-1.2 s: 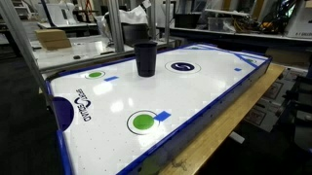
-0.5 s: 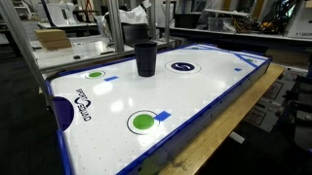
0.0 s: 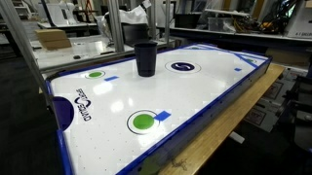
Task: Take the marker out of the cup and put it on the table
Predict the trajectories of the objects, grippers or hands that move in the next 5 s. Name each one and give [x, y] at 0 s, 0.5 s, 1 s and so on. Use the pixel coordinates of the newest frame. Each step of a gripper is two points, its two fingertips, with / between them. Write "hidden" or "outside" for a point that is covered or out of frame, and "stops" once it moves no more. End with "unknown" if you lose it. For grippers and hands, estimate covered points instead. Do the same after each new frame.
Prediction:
black robot gripper: outside outside outside outside outside [156, 11]/[175, 16] [147, 21]/[163, 26] [140, 21]/[154, 26] [141, 32]/[149, 35] [140, 41]/[145, 44] [139, 47]/[147, 49]

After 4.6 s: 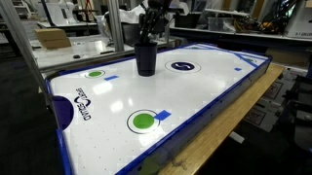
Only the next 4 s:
marker with black cap: hidden hidden hidden hidden [138, 47] [140, 18] [166, 33] [178, 52] [189, 69]
black robot gripper: [140, 43]/[144, 45] [138, 48]/[147, 50] [136, 50]/[148, 52] [137, 51]/[142, 53] [134, 41]/[137, 43] [136, 10]/[139, 11] [160, 27]/[163, 29] [172, 43]/[176, 45] [183, 57]/[187, 58]

